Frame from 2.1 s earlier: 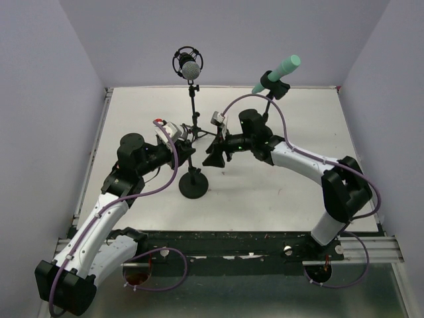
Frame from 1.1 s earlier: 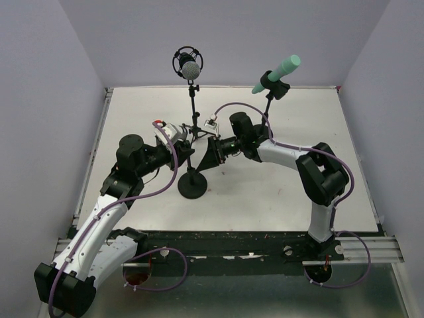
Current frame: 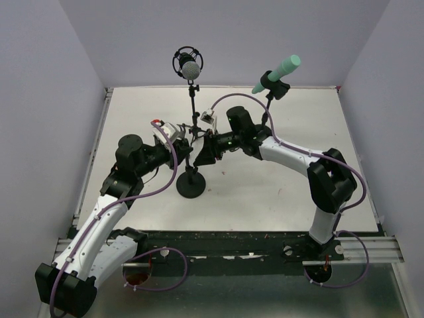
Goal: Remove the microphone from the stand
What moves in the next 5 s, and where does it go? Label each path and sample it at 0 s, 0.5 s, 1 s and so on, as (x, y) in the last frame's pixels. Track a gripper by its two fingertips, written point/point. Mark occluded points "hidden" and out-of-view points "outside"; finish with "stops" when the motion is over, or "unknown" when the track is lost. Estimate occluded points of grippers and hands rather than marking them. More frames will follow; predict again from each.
black round-base clip stand: (189, 162) (188, 161) (180, 159) (176, 156) (177, 156) (179, 157) (184, 166) (184, 168) (183, 168) (174, 162) (152, 138)
robot's left gripper: (188, 143)/(192, 146) (186, 141)/(190, 144) (182, 138)/(186, 141) (175, 135)/(180, 138) (176, 137)/(181, 140) (175, 143)/(187, 154) (171, 156)/(183, 168) (180, 154)/(187, 162) (183, 152)/(186, 156) (168, 145)/(171, 148) (143, 119)/(147, 121)
robot's right gripper: (193, 165)/(195, 161) (194, 168)/(194, 167) (186, 167)/(186, 167) (183, 159)/(183, 158) (202, 167)/(203, 150) (222, 165)/(229, 147) (218, 155)/(226, 137) (219, 141)/(229, 125) (222, 133)/(234, 119) (226, 131)/(238, 116) (228, 133)/(239, 118)

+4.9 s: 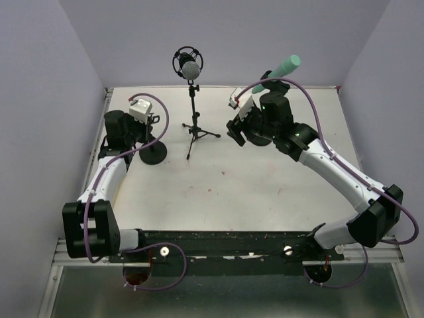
black round-base clip stand: (153, 140) (146, 126) (146, 126) (146, 126) hidden (146, 126) (146, 126) (146, 126) (146, 126) hidden (146, 126)
black tripod stand with shock mount: (194, 104) (194, 104) (194, 104) (194, 104) (194, 104) (194, 104) (190, 108) (180, 117) (167, 124) (151, 138) (144, 143)
black microphone with silver head: (189, 66) (189, 66) (189, 66) (189, 66) (189, 66) (189, 66) (182, 70) (163, 80) (139, 92) (112, 122) (102, 134)
robot's left gripper: (147, 125)/(151, 126) (133, 106)/(146, 110) (128, 92)/(145, 99) (174, 102)/(186, 118) (166, 128)/(181, 137) (150, 127)/(167, 132) (148, 126)/(164, 132) (151, 125)/(167, 132) (150, 116)/(171, 127) (166, 116)/(184, 124) (136, 137)/(159, 138)
robot's right gripper: (228, 133)/(239, 117) (228, 135)/(239, 120) (226, 137)/(237, 122) (214, 125)/(226, 111) (200, 110)/(214, 99) (188, 101)/(203, 92) (188, 97)/(188, 96) (192, 125)/(192, 125) (195, 132)/(197, 124) (197, 140)/(200, 131) (181, 137)/(184, 124)

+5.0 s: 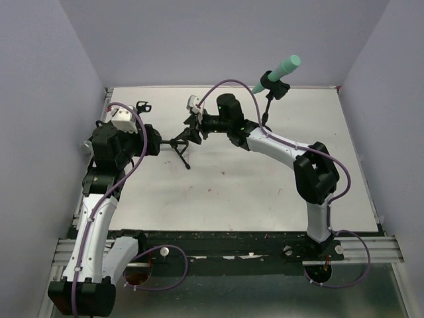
black microphone with silver head: (102, 134) (102, 134) (102, 134) (102, 134) (102, 134) (103, 133) (104, 133) (104, 134) (102, 136) (102, 134) (100, 114)
robot's left gripper: (137, 134)/(160, 136) (128, 153)/(144, 142) (133, 157)/(147, 145) (134, 158)/(148, 147) (134, 158)/(147, 147) (133, 158)/(147, 147) (124, 161)/(134, 145) (119, 143)/(125, 129) (124, 151)/(127, 139) (127, 145)/(128, 141) (123, 132)/(124, 128)
robot's right gripper: (181, 136)/(184, 123) (181, 135)/(183, 127) (180, 136)/(183, 125) (181, 139)/(183, 131) (178, 136)/(179, 131) (179, 136)/(179, 136) (178, 137)/(178, 137) (179, 141)/(180, 140) (176, 143)/(176, 143) (177, 144)/(177, 144) (177, 142)/(177, 139)

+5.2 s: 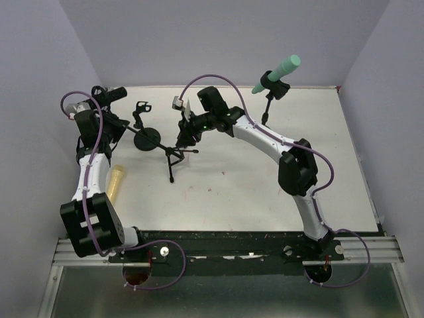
black tripod stand with shock mount: (143, 134) (161, 135) (182, 135) (196, 134) (198, 133) (198, 135) (198, 137) (197, 138) (197, 138) (184, 136) (166, 153)
black microphone with silver head: (99, 101) (133, 96) (173, 91) (198, 92) (201, 96) (201, 99) (201, 102) (201, 103) (201, 102) (183, 96) (178, 109)
robot's left gripper: (125, 124)/(128, 121) (129, 116)/(132, 113) (171, 124)/(174, 125) (199, 116)/(202, 119) (201, 120)/(204, 123) (191, 119)/(202, 129) (174, 126)/(192, 143) (171, 96)/(192, 111) (181, 90)/(194, 100) (166, 86)/(176, 95) (159, 85)/(168, 94)
robot's right gripper: (176, 146)/(178, 140) (181, 140)/(183, 130) (205, 119)/(208, 105) (210, 115)/(214, 98) (222, 113)/(228, 97) (222, 107)/(229, 91) (218, 103)/(224, 84) (212, 98)/(218, 75) (210, 107)/(213, 84) (207, 111)/(210, 88) (202, 104)/(206, 79)

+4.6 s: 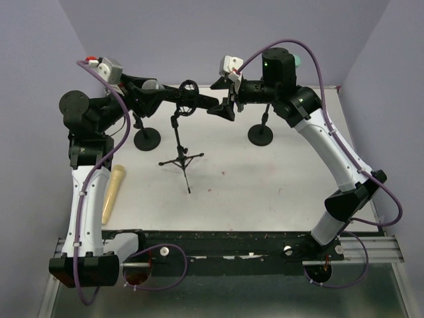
black tripod stand with shock mount: (182, 136) (164, 156) (183, 141) (197, 128) (193, 129) (194, 132) (195, 133) (195, 142) stops
black microphone with silver head: (180, 95) (177, 111) (196, 99) (210, 88) (208, 89) (176, 84) (134, 69) (120, 134) (114, 185) (120, 196) (125, 201)
robot's left gripper: (158, 80)/(169, 88) (160, 85)/(169, 94) (184, 66)/(191, 75) (194, 63)/(201, 71) (192, 64)/(199, 72) (151, 62)/(161, 70) (103, 46)/(120, 56) (114, 117)/(126, 126) (116, 167)/(125, 174) (123, 174)/(133, 180) (128, 180)/(138, 185)
robot's right gripper: (207, 111)/(210, 88) (202, 102)/(206, 76) (189, 91)/(195, 65) (194, 94)/(203, 71) (200, 101)/(209, 80) (200, 101)/(209, 81) (201, 107)/(209, 83) (200, 117)/(206, 91) (198, 120)/(203, 92) (200, 114)/(206, 82) (199, 112)/(205, 79)

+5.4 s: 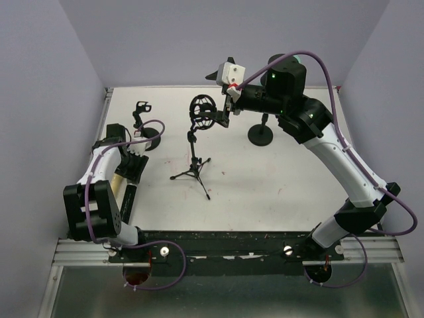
black tripod stand with shock mount: (195, 146) (195, 146) (195, 146) (195, 146) (195, 145) (196, 142) (198, 137) (198, 136) (195, 136) stops
robot's left gripper: (128, 176)/(140, 181) (126, 171)/(140, 178) (156, 138)/(169, 155) (187, 133)/(194, 147) (197, 132)/(202, 142) (198, 131)/(203, 138) (199, 125)/(204, 131) (198, 124)/(204, 131) (196, 124)/(201, 130) stops
robot's right gripper: (199, 112)/(205, 79) (194, 103)/(205, 72) (239, 79)/(262, 63) (242, 143)/(258, 133) (225, 156)/(234, 145) (215, 157)/(218, 153) (205, 154)/(207, 153) (202, 156)/(203, 155) (199, 155)/(199, 153) (195, 155)/(195, 151) (207, 156)/(208, 139)

